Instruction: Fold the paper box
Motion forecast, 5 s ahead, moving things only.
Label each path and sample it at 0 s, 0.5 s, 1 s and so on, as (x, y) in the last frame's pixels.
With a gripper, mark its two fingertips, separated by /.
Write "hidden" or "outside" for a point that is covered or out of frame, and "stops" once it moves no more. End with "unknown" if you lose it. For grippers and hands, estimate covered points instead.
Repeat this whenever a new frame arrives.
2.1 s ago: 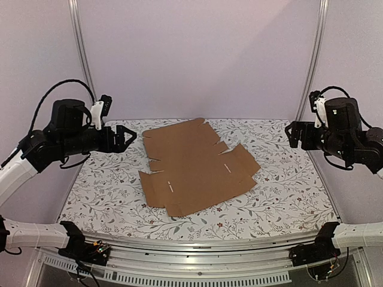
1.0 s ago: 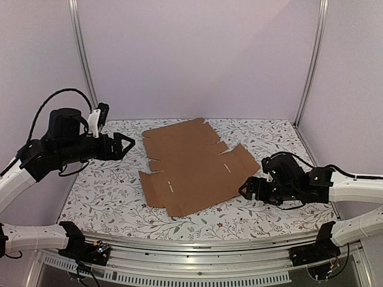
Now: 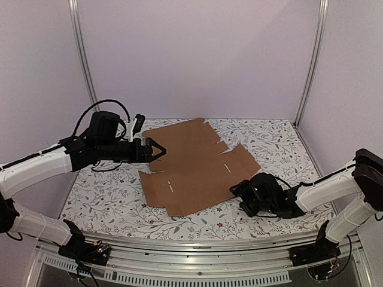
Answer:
brown cardboard box: (196, 167) (196, 167) (194, 166) (194, 166) (192, 166) (192, 166) (193, 167) (192, 164) (192, 153) (194, 152) (201, 154)
robot's left gripper: (150, 153)/(165, 151) (178, 165)/(194, 164) (183, 179)/(197, 178) (186, 184)/(200, 183) (186, 186)/(200, 185) (188, 187)/(202, 187) (189, 189)/(202, 188) (182, 183)/(199, 182) (152, 124)/(172, 125) (126, 126)/(148, 130) (122, 133)/(144, 137)
robot's right gripper: (231, 189)/(240, 203) (231, 185)/(238, 200) (227, 182)/(231, 197) (227, 182)/(231, 197) (222, 178)/(227, 193) (221, 183)/(225, 193) (226, 192)/(227, 194) (229, 185)/(229, 185) (229, 154)/(230, 154) (241, 138)/(241, 138) (249, 132)/(249, 132)

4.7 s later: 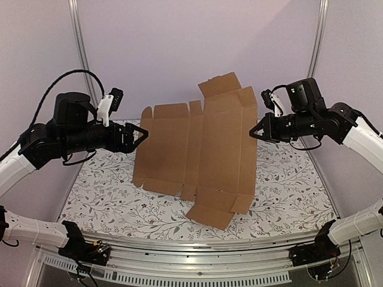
brown cardboard box: (200, 151) (202, 155) (200, 162) (202, 175) (211, 190) (210, 193) stops
robot's left gripper: (126, 130)/(147, 134) (120, 134)/(141, 138) (118, 135)/(139, 140) (115, 137)/(135, 141) (113, 143)/(135, 147) (116, 150)/(139, 154) (125, 164)/(147, 168) (141, 166)/(156, 169) (144, 165)/(150, 166) stops
robot's right gripper: (250, 134)/(251, 134) (250, 126)/(250, 126) (241, 119)/(241, 119) (217, 119)/(217, 119) (200, 134)/(200, 134) (197, 139)/(197, 139) (200, 142)/(200, 142) (204, 140)/(204, 140) (204, 141)/(204, 141) (204, 145)/(205, 139) (220, 147)/(224, 126)

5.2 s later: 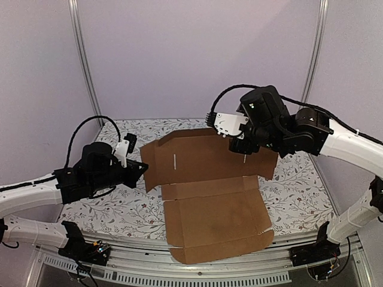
brown cardboard box: (212, 193) (212, 194) (212, 194) (212, 194) (212, 194) (212, 195) (212, 195) (212, 200) (210, 201) (205, 192) (201, 191)
robot's left gripper: (147, 166)/(147, 166) (146, 168)/(147, 168) (147, 168)/(147, 168) (147, 169)/(147, 169) (147, 169)/(147, 169) (147, 169)/(147, 169) (147, 169)/(147, 169) (141, 164)/(152, 168) (135, 148)/(150, 150) (153, 144)/(155, 143) (157, 145)/(157, 145)
robot's right gripper: (231, 139)/(239, 112) (237, 136)/(240, 108) (226, 139)/(226, 117) (224, 136)/(224, 123) (224, 133)/(224, 128) (223, 135)/(223, 130) (222, 135)/(222, 134) (220, 139)/(220, 139) (218, 145)/(218, 145) (212, 141)/(212, 141) (212, 142)/(212, 142)

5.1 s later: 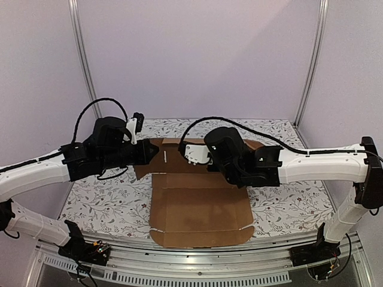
brown cardboard box: (200, 190) (197, 190) (193, 190) (191, 189) (191, 187) (186, 182) (182, 179) (182, 179) (182, 183) (182, 186) (182, 186)
robot's left gripper: (157, 149)/(157, 149) (164, 151)/(164, 151) (170, 143)/(170, 143) (166, 146)/(166, 146) (139, 154)/(142, 153) (131, 173)/(134, 173) (123, 166)/(127, 166) (118, 162)/(119, 162) (123, 157)/(123, 156) (132, 157)/(132, 157) (137, 160)/(138, 160)
robot's right gripper: (211, 142)/(211, 142) (208, 145)/(208, 145) (207, 145)/(208, 145) (207, 147)/(207, 147) (211, 144)/(211, 143) (218, 135)/(218, 135) (220, 136)/(220, 136) (223, 140)/(223, 140) (230, 144)/(230, 144) (230, 143)/(231, 143) (226, 142)/(226, 142)

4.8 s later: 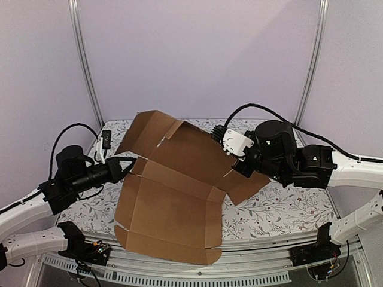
brown cardboard box: (183, 187) (180, 184) (181, 185) (185, 186) (186, 190) (190, 199) (196, 205) (201, 212) (205, 214) stops
robot's left gripper: (136, 160)/(136, 160) (140, 162)/(140, 162) (146, 167)/(146, 167) (153, 170)/(153, 170) (157, 174)/(157, 174) (154, 176)/(154, 176) (141, 177)/(141, 177) (122, 163)/(123, 163) (132, 177)/(132, 177) (144, 184)/(145, 184) (150, 190)/(150, 190)
robot's right gripper: (228, 144)/(228, 144) (222, 139)/(222, 139) (217, 141)/(217, 141) (219, 143)/(219, 143) (212, 149)/(212, 149) (209, 155)/(209, 154) (208, 160)/(208, 160) (211, 164)/(211, 164) (210, 163)/(210, 163) (207, 162)/(207, 162) (204, 167)/(204, 167)

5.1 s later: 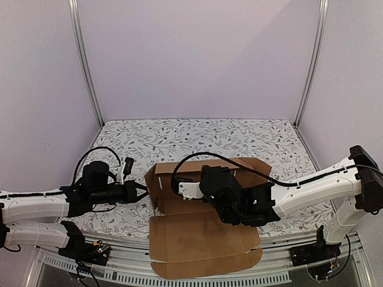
brown cardboard box: (206, 215) (206, 218) (204, 221) (203, 221) (202, 222) (200, 222) (200, 222) (201, 223) (203, 226) (208, 229) (211, 230)
robot's left gripper: (151, 191)/(151, 191) (153, 193)/(154, 192) (150, 196)/(156, 195) (153, 198)/(160, 200) (157, 196)/(169, 199) (157, 193)/(170, 197) (160, 192)/(166, 194) (163, 191)/(164, 191) (172, 188)/(173, 188) (179, 187)/(180, 188) (191, 187)/(192, 187)
robot's right gripper: (204, 167)/(204, 167) (205, 171)/(205, 171) (205, 175)/(205, 175) (204, 175)/(204, 175) (203, 177)/(203, 177) (202, 178)/(203, 178) (203, 179)/(203, 179) (203, 179)/(203, 178) (197, 196)/(201, 177) (209, 183)/(222, 155) (207, 163)/(209, 162)

